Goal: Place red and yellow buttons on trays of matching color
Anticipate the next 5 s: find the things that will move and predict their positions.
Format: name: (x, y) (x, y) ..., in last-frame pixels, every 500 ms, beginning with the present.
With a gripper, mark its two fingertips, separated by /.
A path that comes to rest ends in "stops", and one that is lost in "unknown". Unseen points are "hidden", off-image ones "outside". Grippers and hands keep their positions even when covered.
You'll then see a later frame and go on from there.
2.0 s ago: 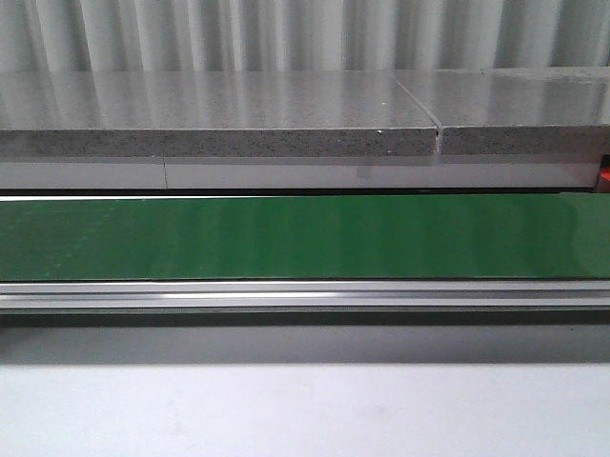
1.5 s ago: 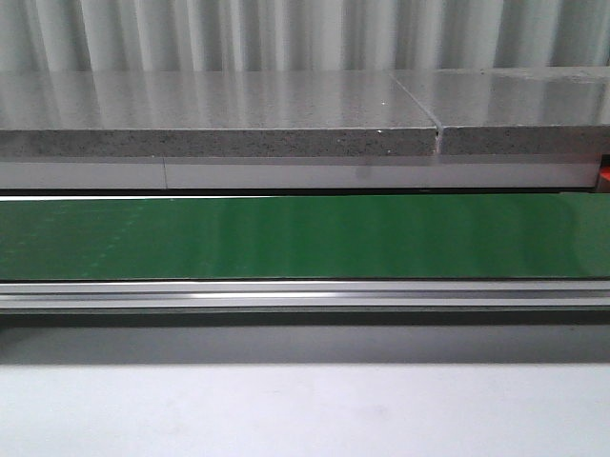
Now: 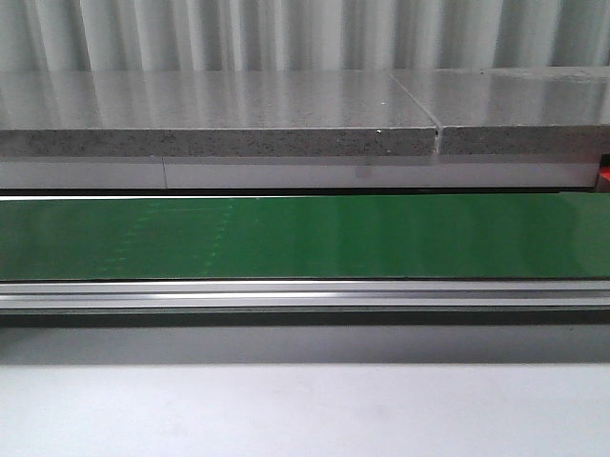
red mushroom push button: hidden hidden hidden hidden (25, 205) (61, 204) (97, 204) (132, 204) (172, 203) (209, 202) (247, 202)

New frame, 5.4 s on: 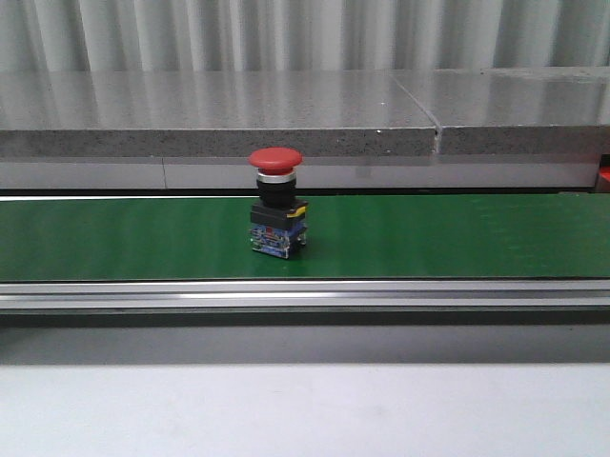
red mushroom push button: (277, 202) (315, 201) (352, 201) (393, 201) (434, 201) (474, 201) (513, 200) (552, 199) hidden hidden hidden
yellow mushroom push button: hidden hidden hidden hidden hidden (14, 200) (47, 199) (82, 198) (120, 198) (159, 197) (197, 197)

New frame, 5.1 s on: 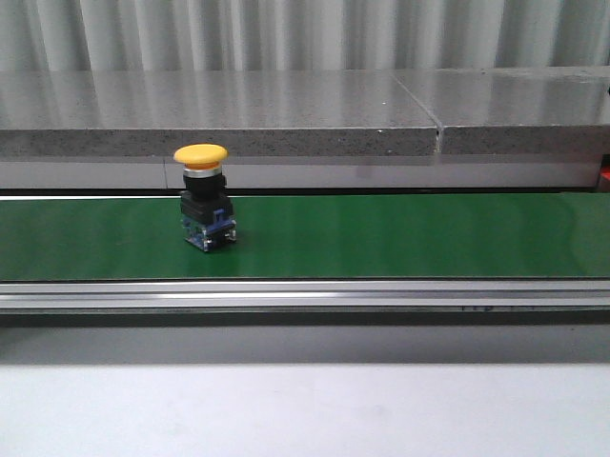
yellow mushroom push button: (205, 197) (246, 196) (282, 196) (319, 196) (353, 195) (393, 195) (430, 195) (467, 195) (505, 195) hidden hidden
black robot gripper: outside outside outside outside outside outside outside (496, 226)/(573, 202) (492, 210)/(551, 197) outside outside

